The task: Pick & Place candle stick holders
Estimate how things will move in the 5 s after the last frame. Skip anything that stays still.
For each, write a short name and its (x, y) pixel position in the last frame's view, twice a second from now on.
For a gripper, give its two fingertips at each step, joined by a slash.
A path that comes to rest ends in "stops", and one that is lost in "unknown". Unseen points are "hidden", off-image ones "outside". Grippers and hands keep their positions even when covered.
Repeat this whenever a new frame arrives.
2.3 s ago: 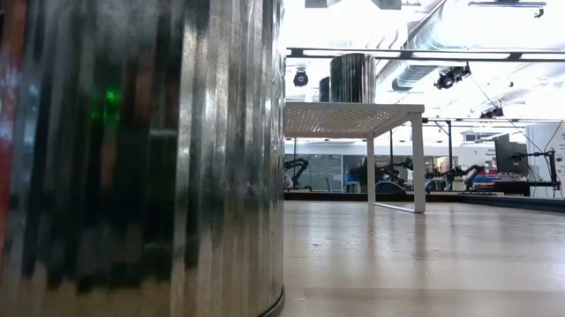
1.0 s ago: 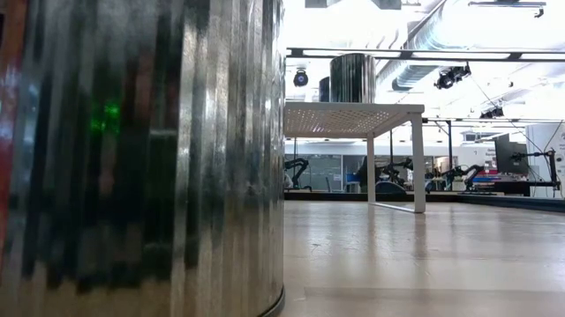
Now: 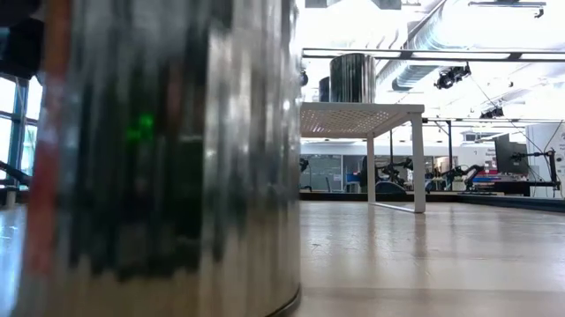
ribbed silver candle holder: (165, 157) (152, 157) (139, 157) (138, 157) (139, 158) (136, 158) (152, 157) (159, 153) (173, 120) (215, 48) (214, 49)
robot's left gripper: (249, 29)/outside (244, 13)/outside outside (228, 29)/outside (237, 47)/outside (247, 22)/outside outside outside outside outside outside

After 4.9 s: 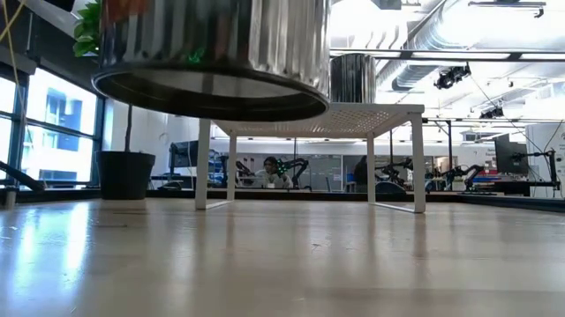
ribbed silver candle holder: (214, 49) (215, 48) (216, 48) (218, 49) (216, 50) (212, 50) (220, 46) (316, 4) hidden hidden hidden

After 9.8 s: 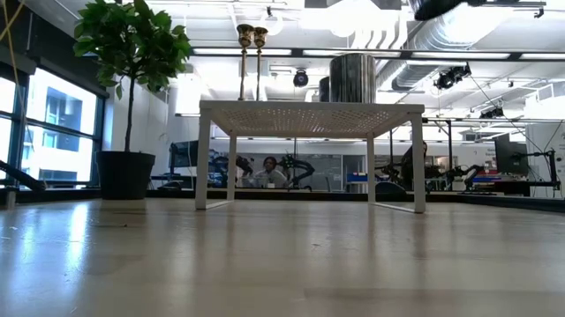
ribbed silver candle holder: (434, 4) (431, 15) (409, 54) (396, 71) (386, 85) (381, 85) stops
ribbed silver candle holder: (352, 79) (352, 79) (352, 79) (349, 79) (346, 78) (341, 77) stops
robot's right gripper: outside (421, 11)/(424, 32) (397, 51)/(402, 69) (384, 76)/(389, 94) (368, 86)/(373, 105) (363, 89)/(368, 108) stops

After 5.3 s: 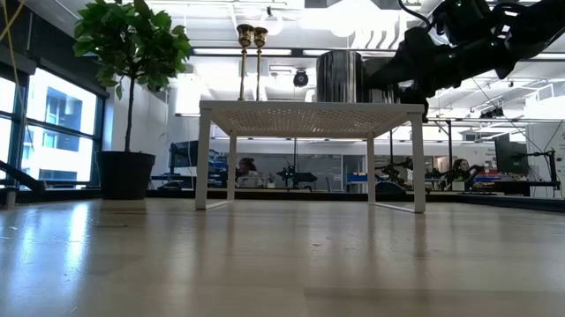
robot's right gripper: (363, 84)/(368, 110) (364, 83)/(368, 110) (362, 81)/(367, 108) (362, 73)/(362, 96) (360, 60)/(358, 83) (360, 33)/(355, 58) outside/(362, 14) outside outside outside outside

